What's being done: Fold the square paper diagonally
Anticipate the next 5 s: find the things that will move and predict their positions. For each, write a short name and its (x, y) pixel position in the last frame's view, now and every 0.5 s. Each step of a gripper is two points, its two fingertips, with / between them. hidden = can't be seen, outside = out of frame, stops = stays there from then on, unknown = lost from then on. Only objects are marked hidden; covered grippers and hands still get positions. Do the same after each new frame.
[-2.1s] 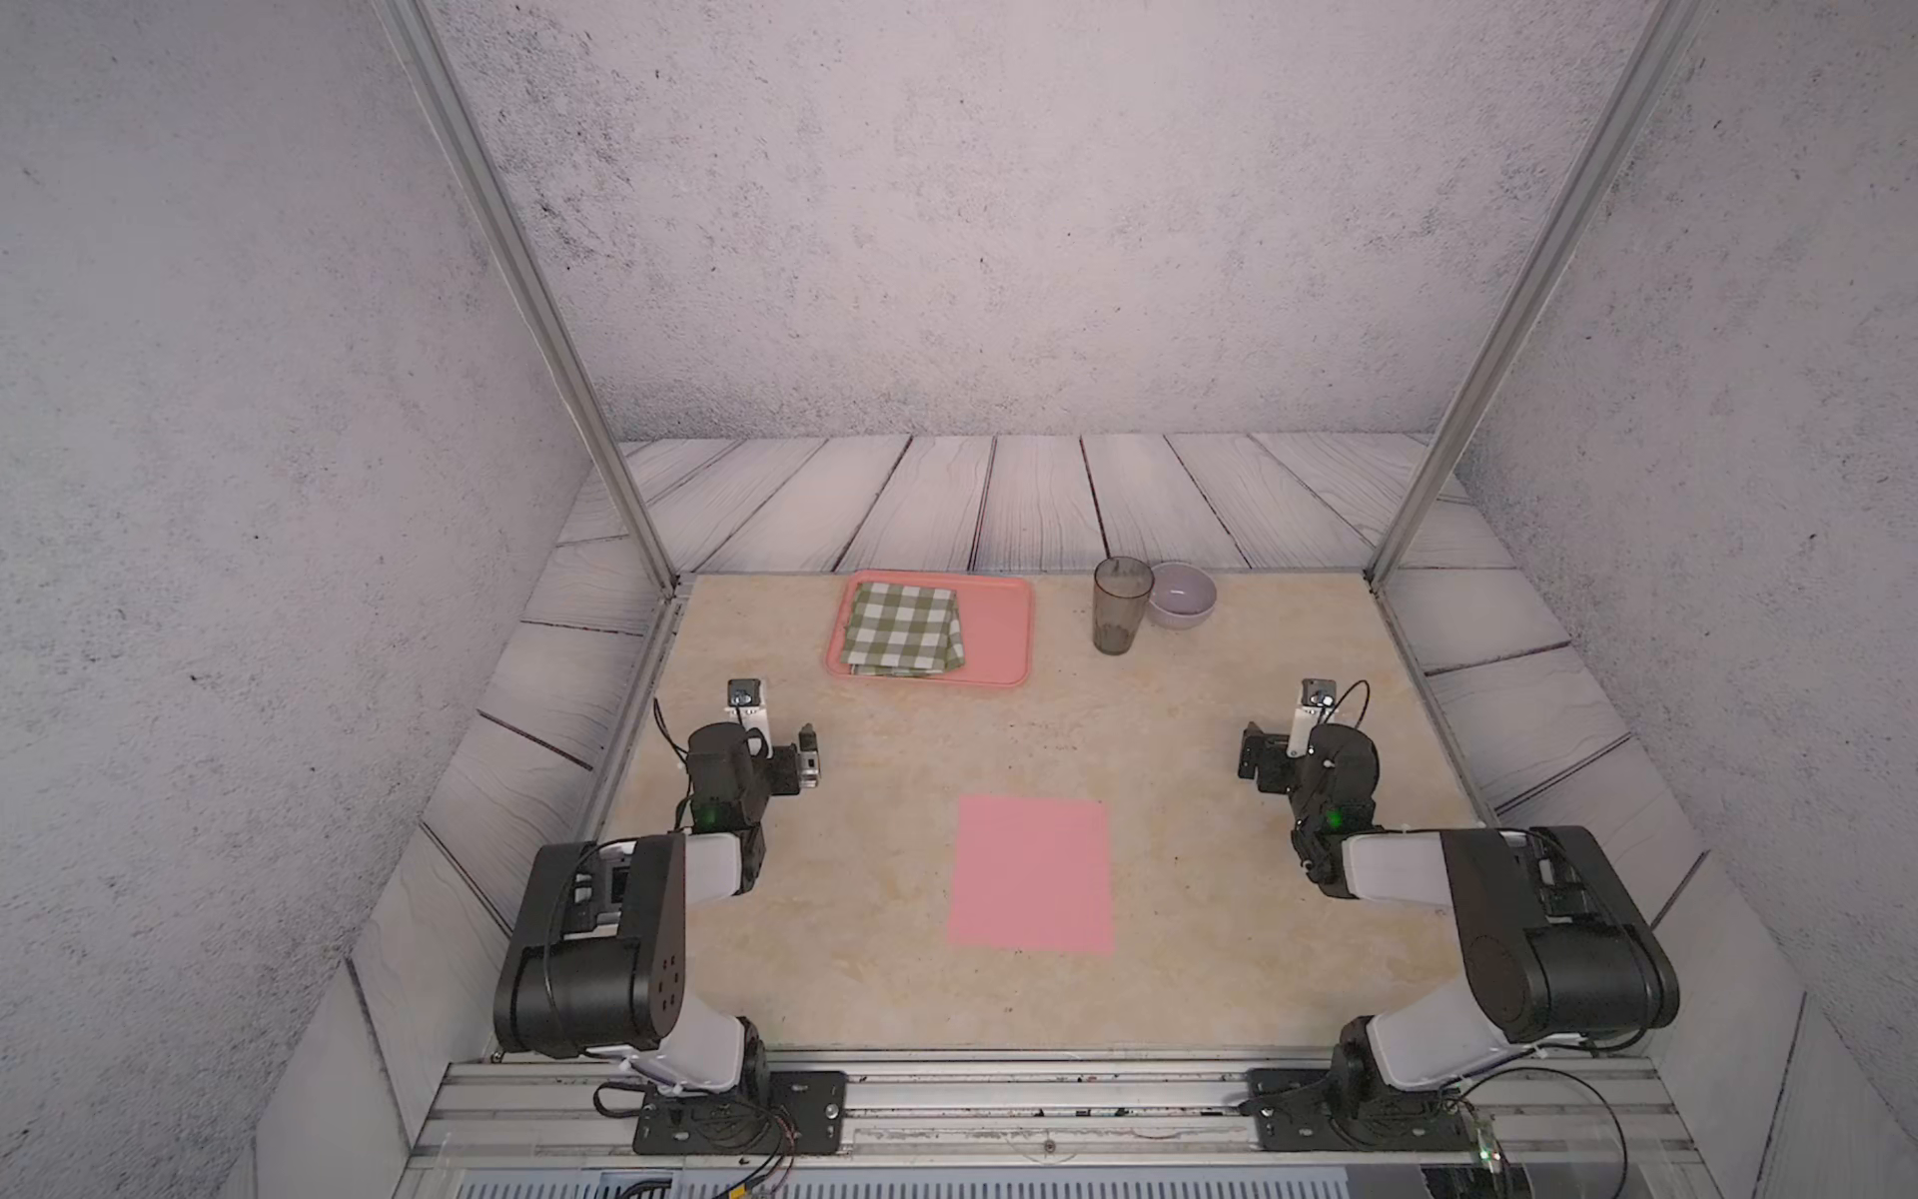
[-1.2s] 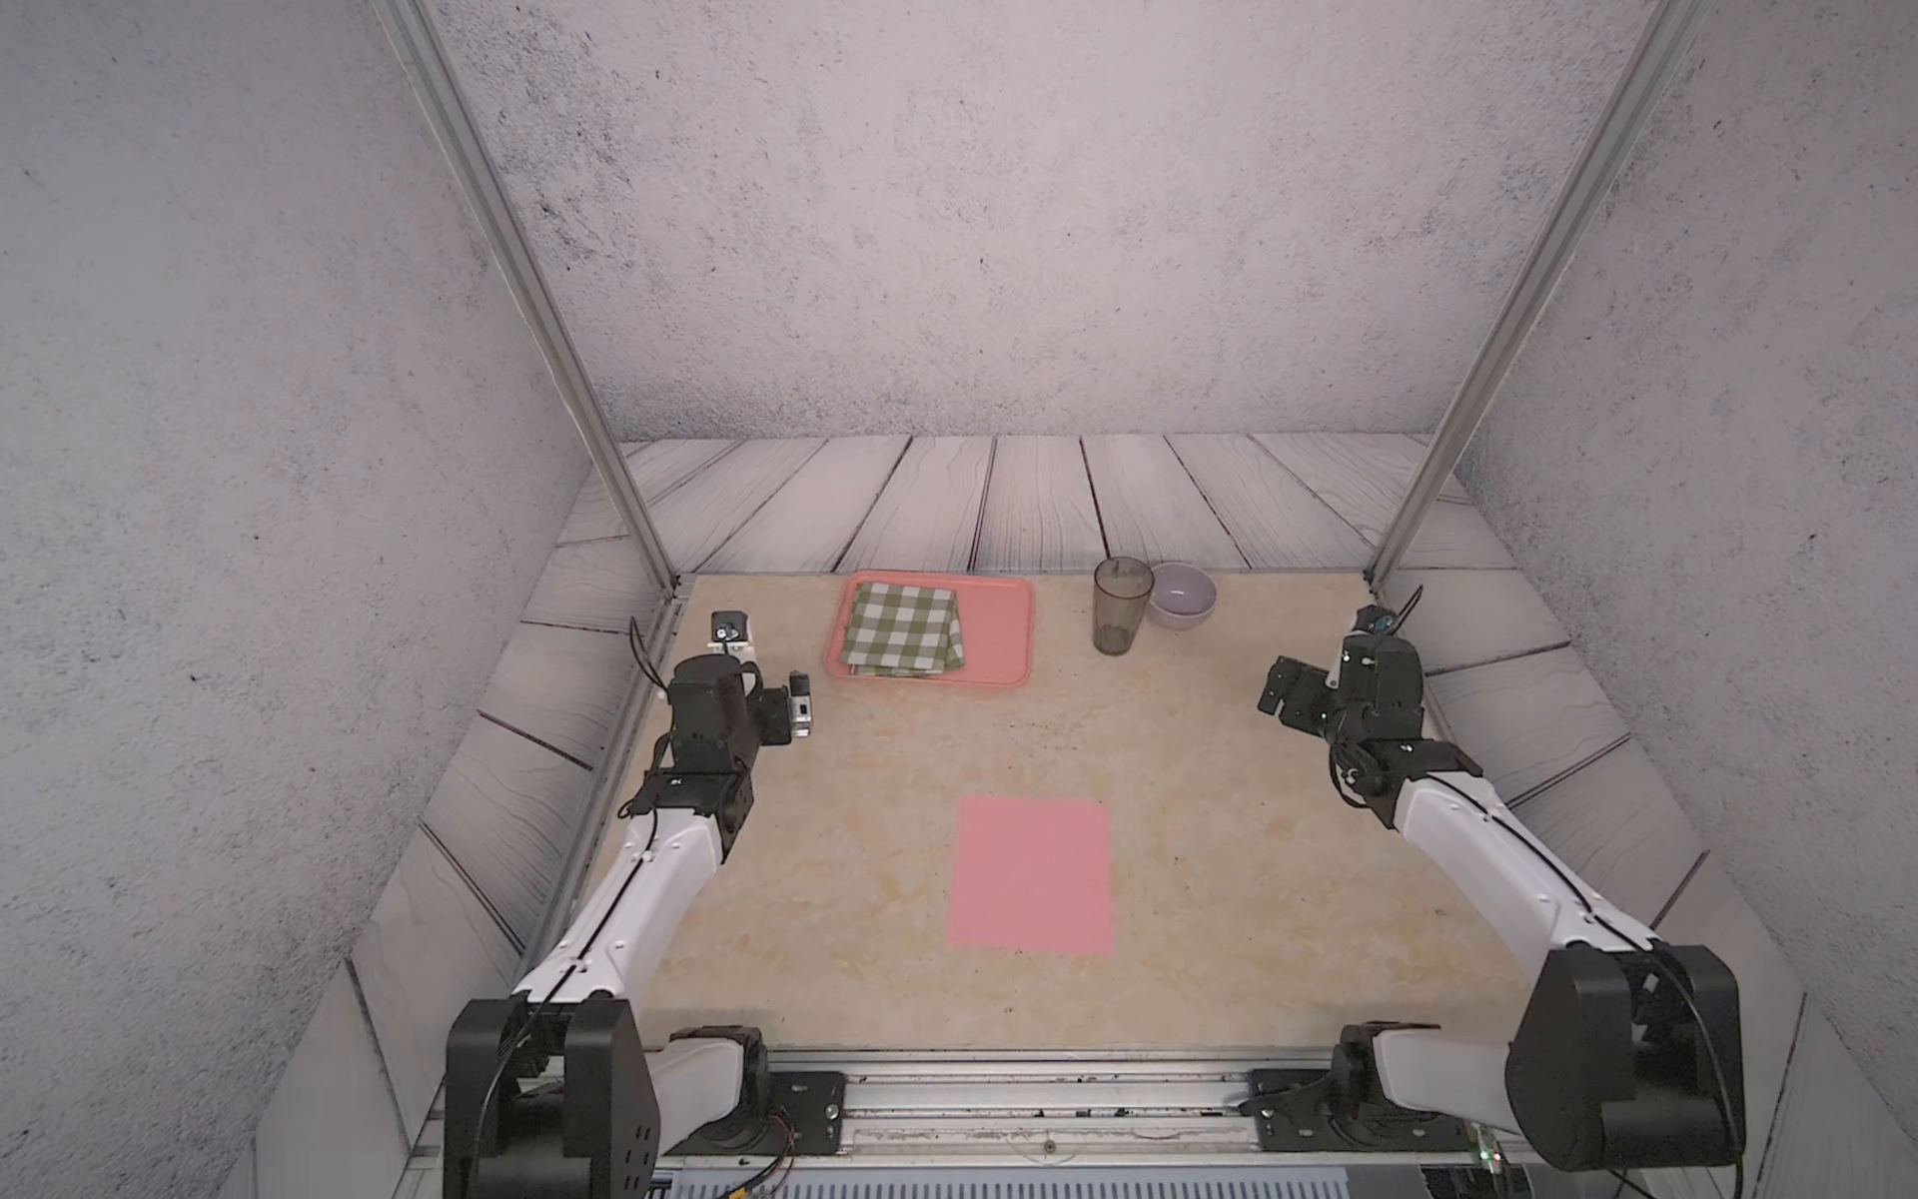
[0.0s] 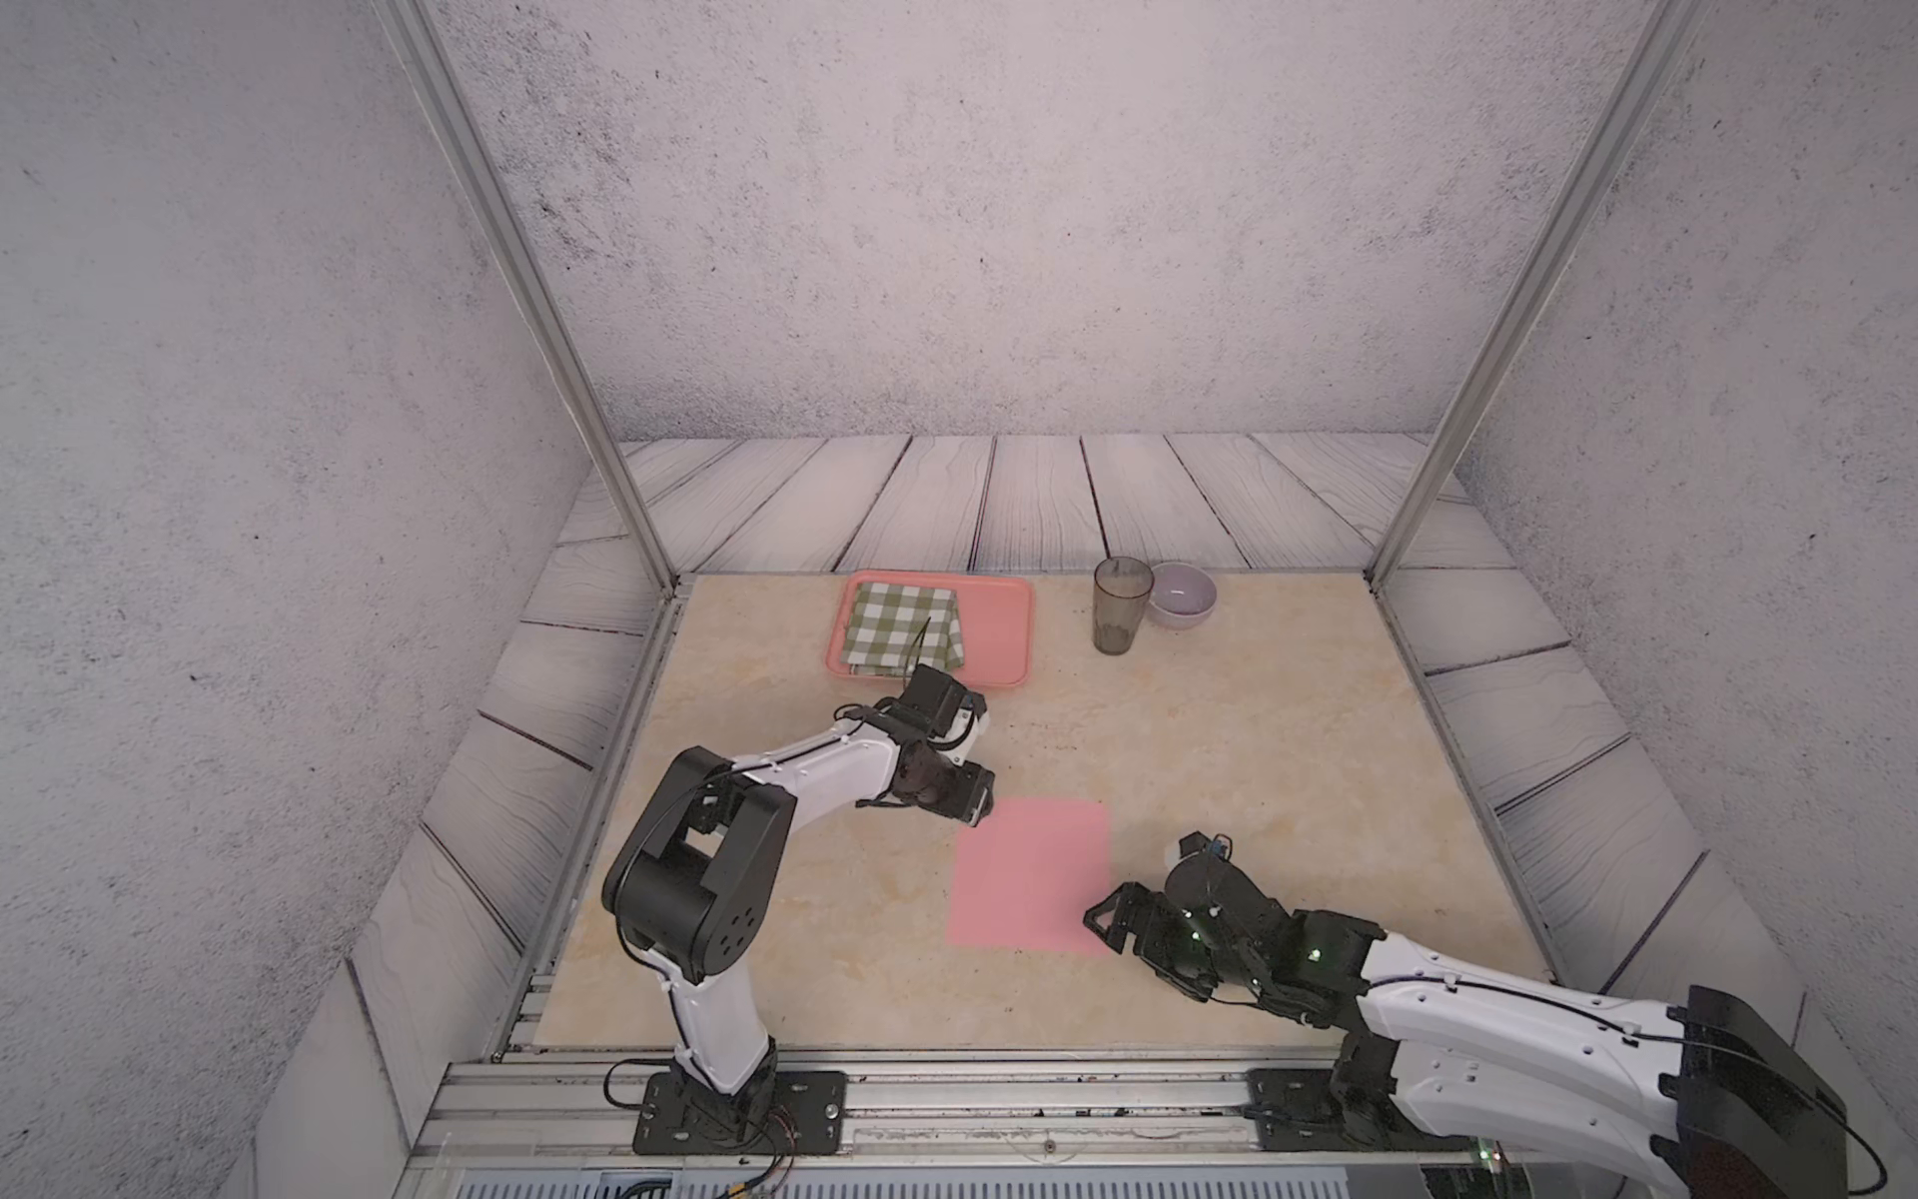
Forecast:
robot's right gripper: (1087, 917)/(1141, 953) (1081, 918)/(1129, 958) (1086, 915)/(1132, 955) (1079, 913)/(1124, 953) (1076, 916)/(1122, 955) (1078, 915)/(1123, 956) (1079, 915)/(1125, 955) (1090, 919)/(1140, 957) (1072, 916)/(1122, 952) (1052, 903)/(1098, 940) (1063, 888)/(1110, 917)

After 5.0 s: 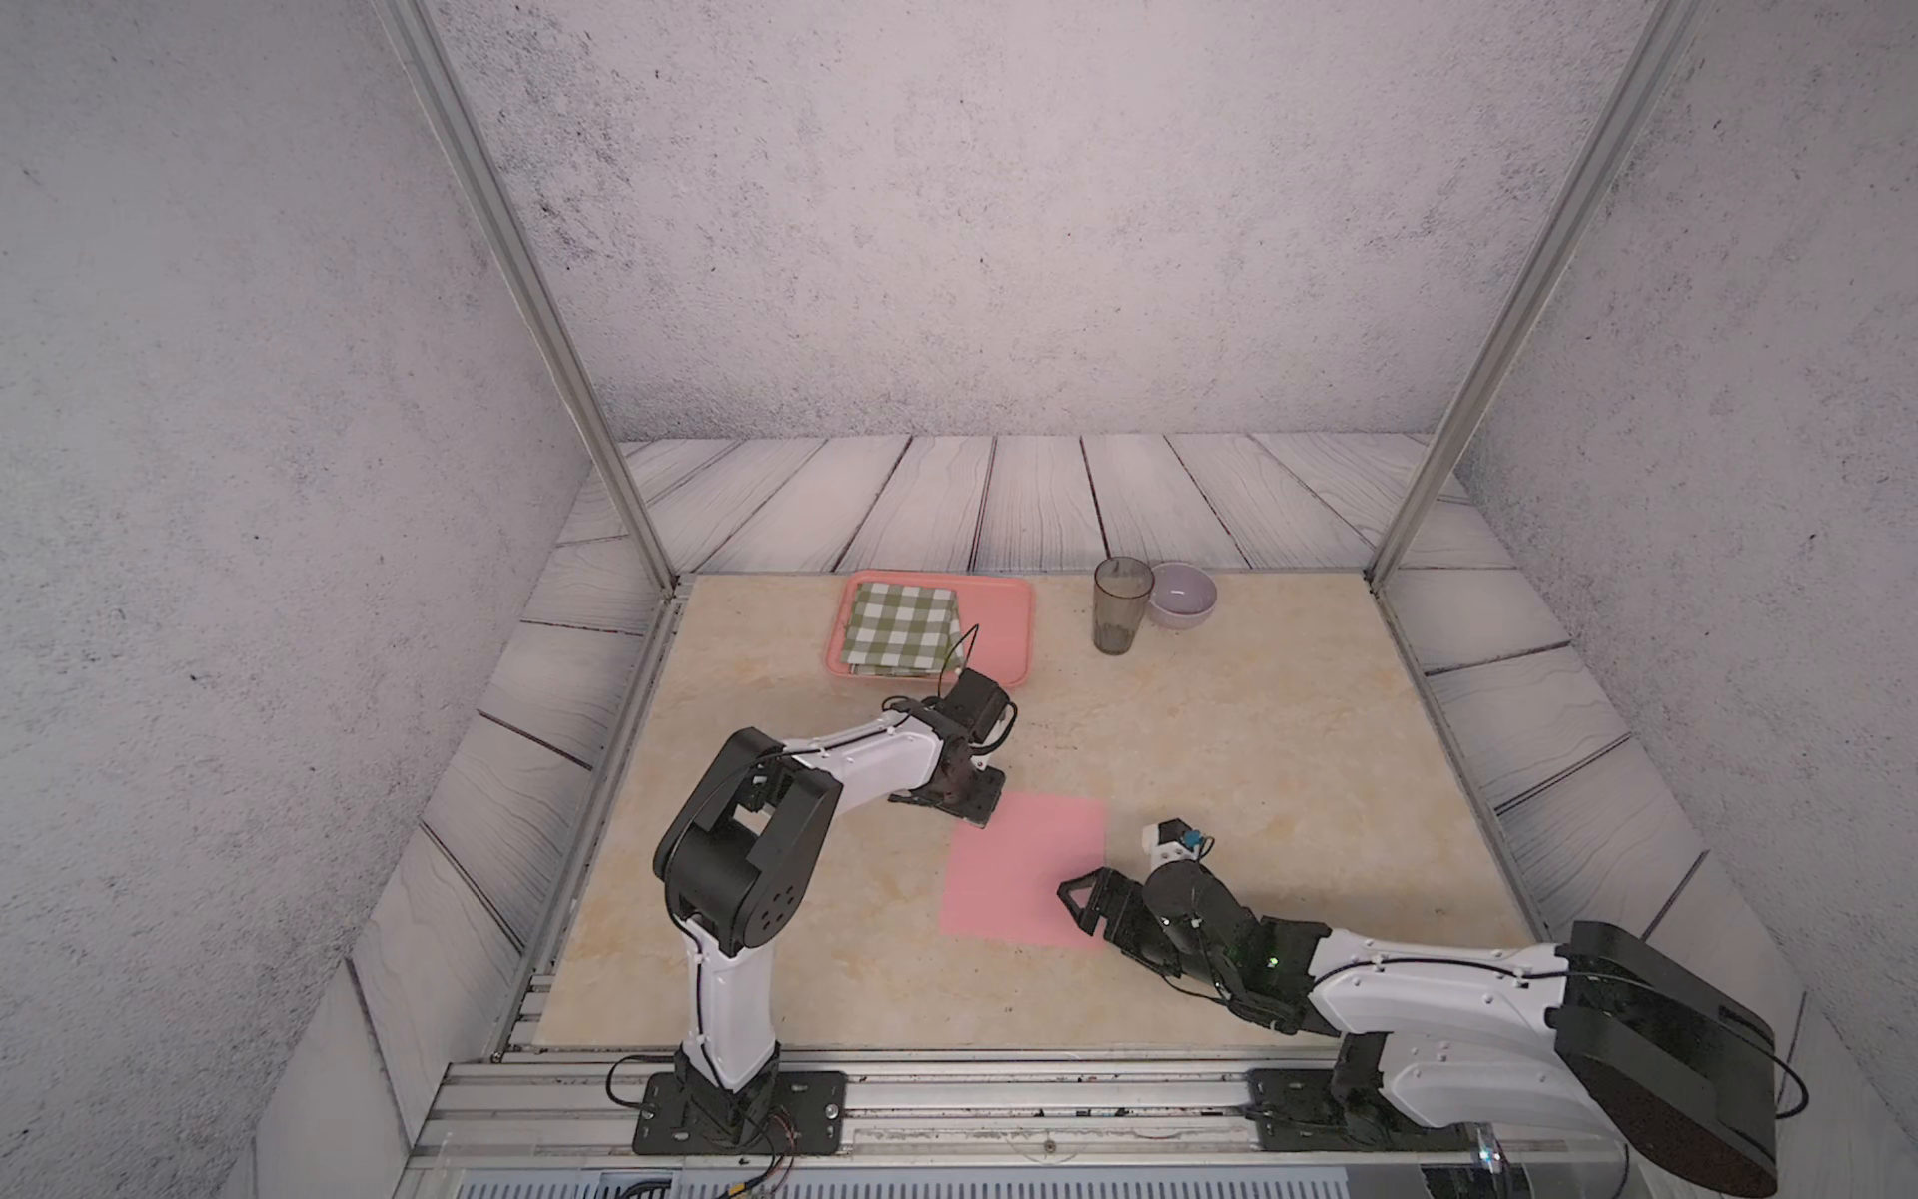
robot's right gripper: (1063, 888)/(1110, 917) (1089, 892)/(1138, 927) (1057, 905)/(1104, 943) (1026, 879)/(1066, 915) (1045, 871)/(1089, 899) (1054, 865)/(1103, 887) stops

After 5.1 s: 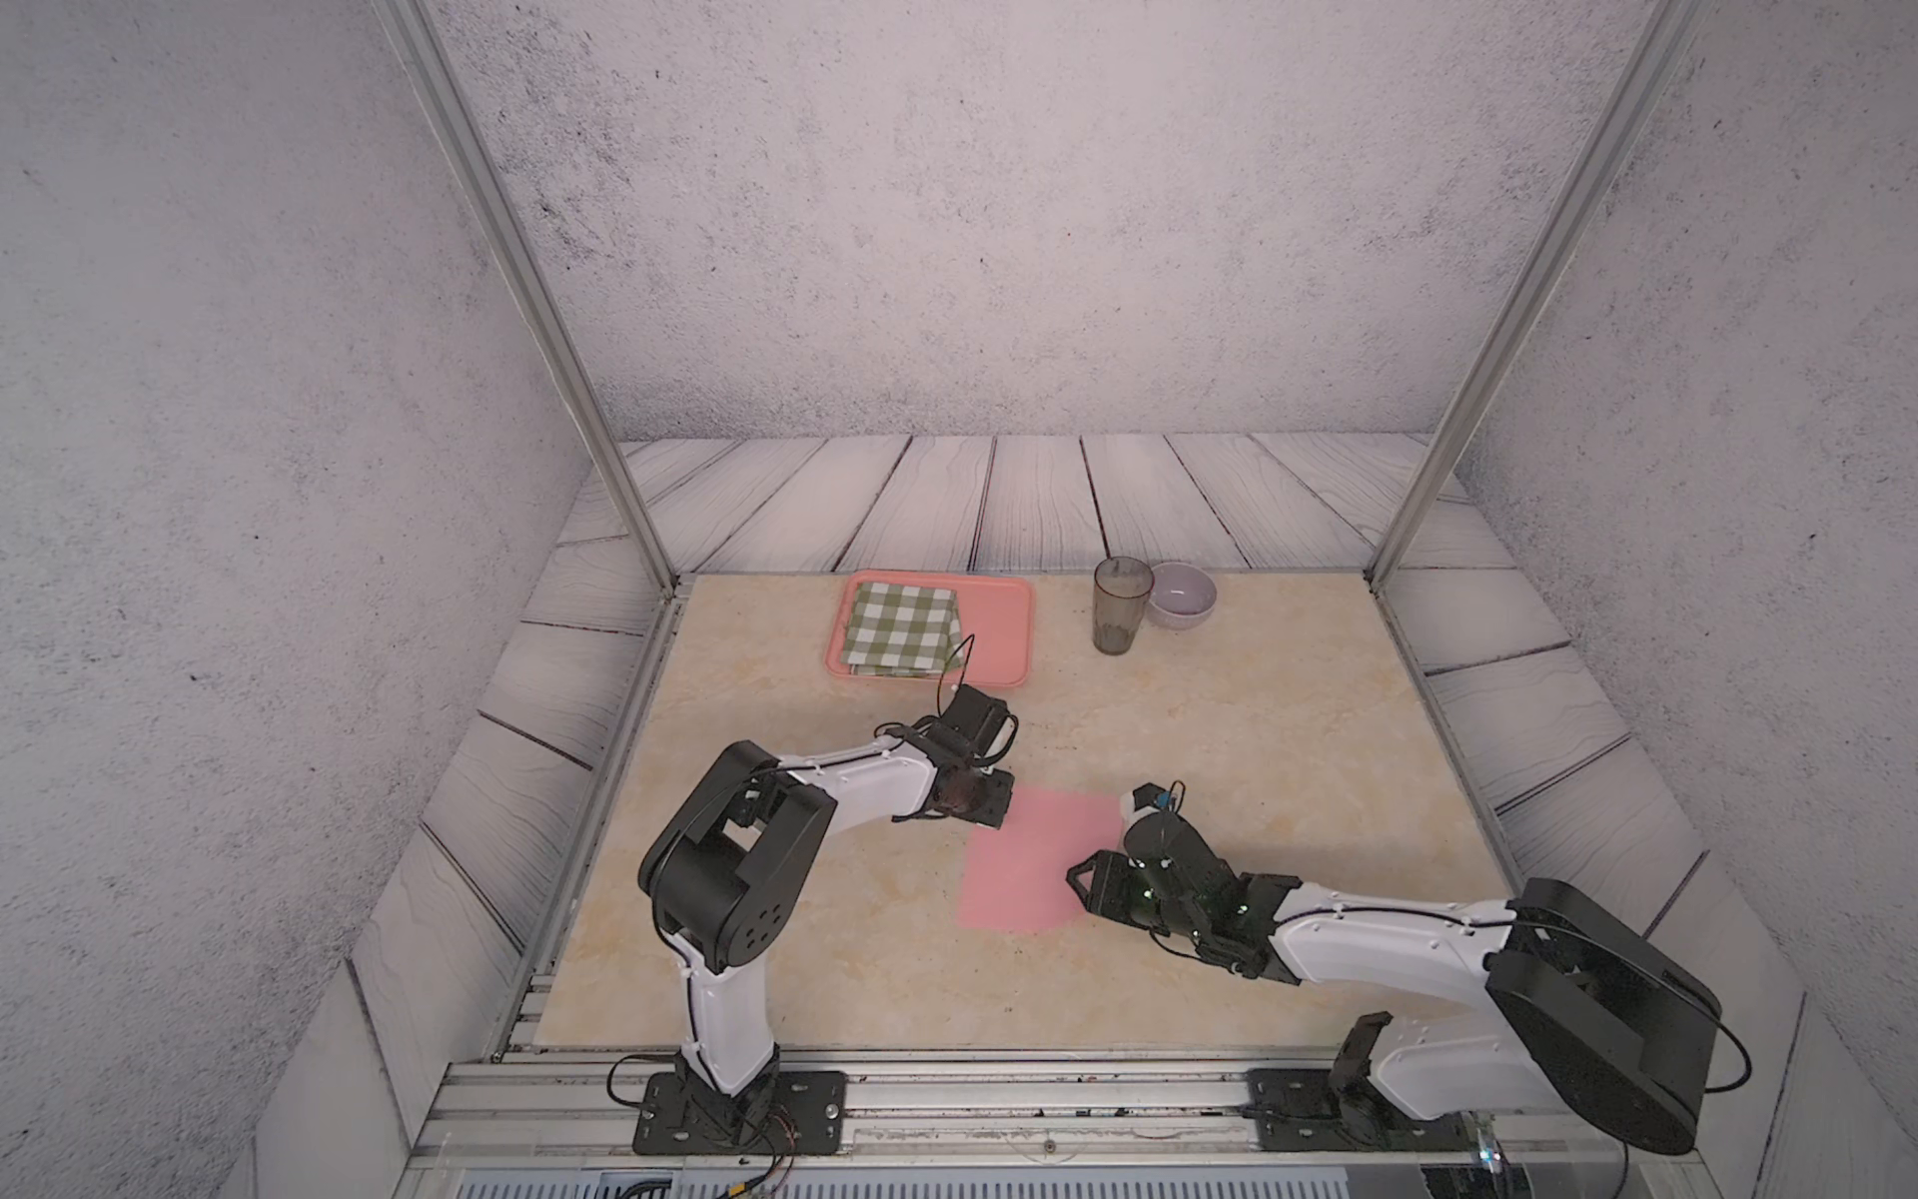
pink square paper: (1040, 857) (1050, 863) (1058, 869) (1064, 872) (1091, 830) (1094, 773) (1083, 762) (1070, 739) (1039, 735) (1007, 752) (1000, 762)
robot's left gripper: (975, 803)/(1005, 812) (979, 808)/(1008, 816) (980, 820)/(1010, 829) (961, 840)/(997, 849) (930, 771)/(983, 767) (943, 812)/(976, 787) (964, 762)/(969, 742) (957, 750)/(955, 737) (957, 738)/(949, 729) (938, 760)/(935, 757) (938, 769)/(940, 766)
robot's right gripper: (1070, 874)/(1092, 881) (1082, 875)/(1100, 881) (1097, 882)/(1108, 886) (1107, 881)/(1108, 881) (1107, 829)/(1107, 829) (1106, 779)/(1107, 779) (1111, 781)/(1111, 781) (1101, 752)/(1101, 752) (1083, 756)/(1083, 755) (1072, 765)/(1072, 765) (1067, 771)/(1068, 771)

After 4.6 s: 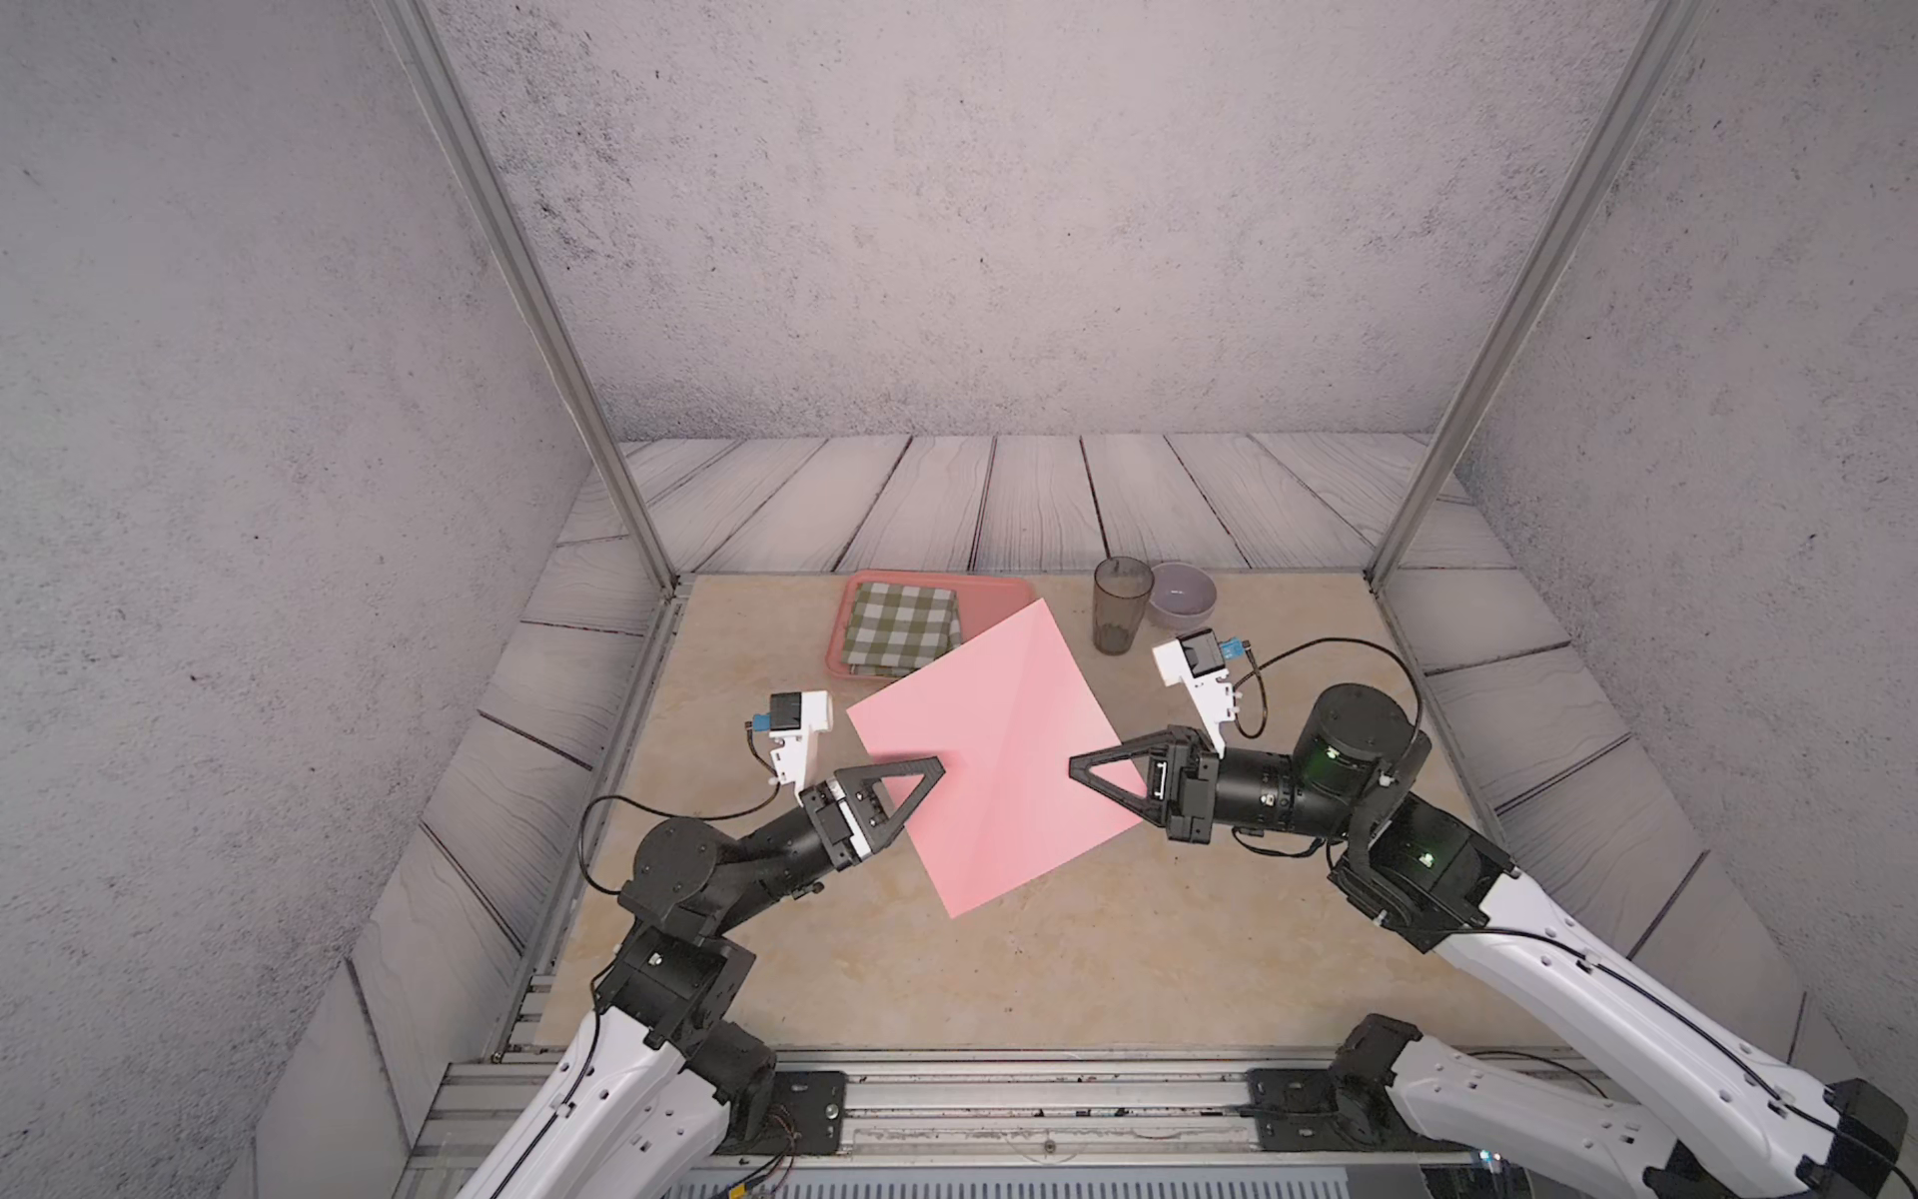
robot's right gripper: (1070, 768)/(1070, 768) (1065, 778)/(1065, 778) (1069, 780)/(1069, 780) (1071, 778)/(1072, 778) (1066, 764)/(1067, 764) (1053, 761)/(1058, 763) (1027, 767)/(1045, 772) (1009, 752)/(1031, 758) (993, 744)/(1015, 745) (980, 732)/(1003, 730) (974, 735)/(1002, 725)

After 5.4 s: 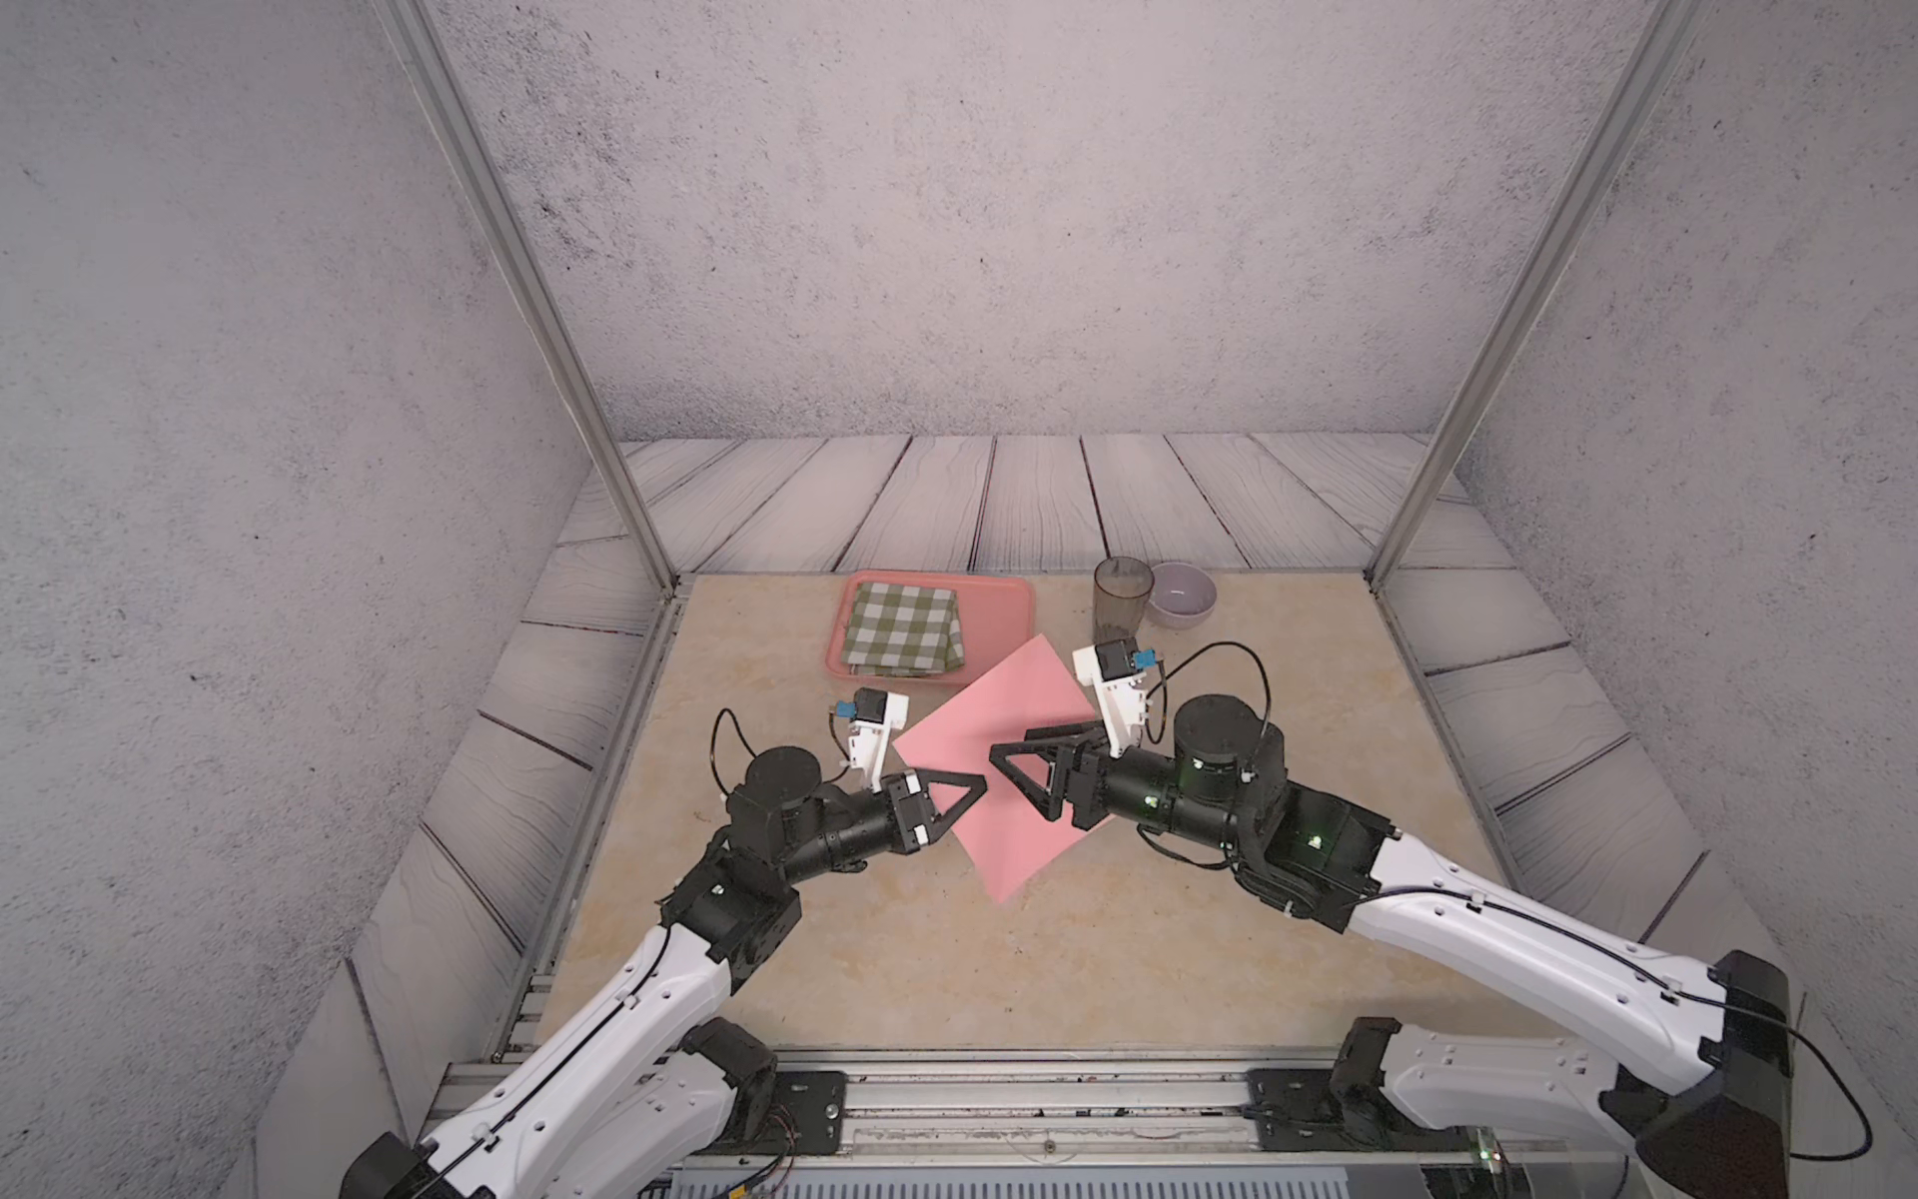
pink square paper: (1013, 764) (995, 797) (1059, 822) (1096, 817) (1080, 883) (1070, 890) (1063, 891) (1061, 884) (1070, 881) stops
robot's left gripper: (981, 781)/(983, 780) (993, 792)/(994, 791) (1083, 799)/(1084, 799) (1055, 826)/(1056, 827) (1053, 885)/(1055, 885) (1023, 880)/(1025, 881) (1017, 890)/(1019, 891) (1020, 888)/(1022, 888) (1030, 884)/(1033, 884) stops
robot's right gripper: (993, 750)/(1026, 736) (1089, 773)/(1146, 767) (1213, 805)/(1281, 827) (1198, 803)/(1257, 827) (1209, 822)/(1268, 843) (1170, 854)/(1221, 873) (1125, 904)/(1171, 918) (1086, 889)/(1125, 904) (1092, 889)/(1127, 913) (1117, 891)/(1156, 923) (1117, 860)/(1149, 889)

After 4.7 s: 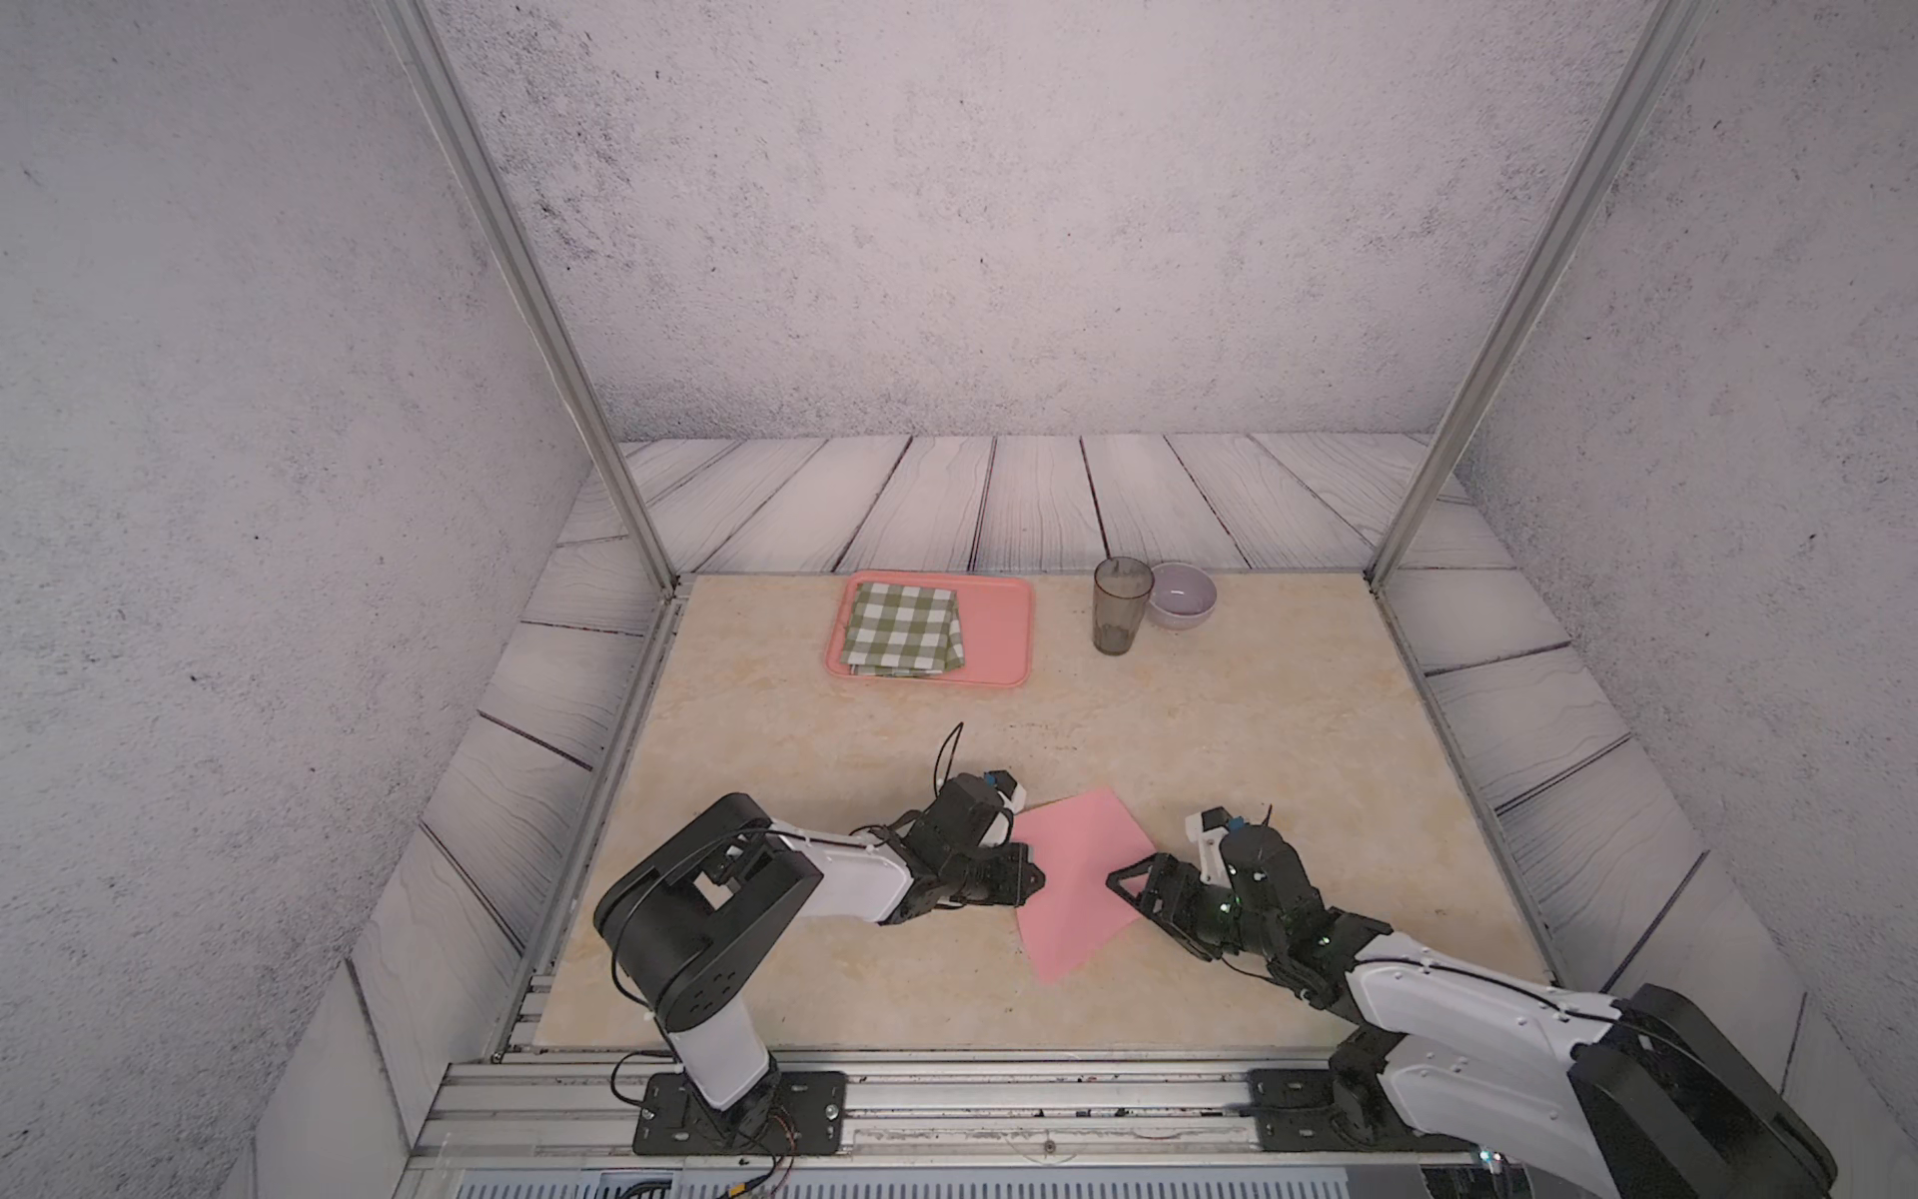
pink square paper: (1082, 878) (1086, 878) (1088, 878) (1090, 876) (1098, 873) (1119, 875) (1129, 875) (1127, 878) (1119, 874) stops
robot's left gripper: (1038, 881)/(1040, 881) (1043, 879)/(1045, 879) (1045, 878)/(1047, 878) (1047, 879)/(1049, 879) (1036, 883)/(1053, 883) (995, 879)/(1049, 882) (1004, 871)/(1049, 871) (1049, 853)/(1083, 850) (1062, 851)/(1093, 849) (1065, 850)/(1095, 848) (1052, 859)/(1091, 861)
robot's right gripper: (1109, 880)/(1147, 911) (1125, 845)/(1154, 875) (1122, 869)/(1149, 891) (1143, 872)/(1151, 877) (1167, 873)/(1168, 873) (1183, 872)/(1184, 872) (1188, 852)/(1189, 852) (1182, 857)/(1183, 857) (1157, 852)/(1158, 852) (1101, 848)/(1102, 848) (1104, 855)/(1104, 855)

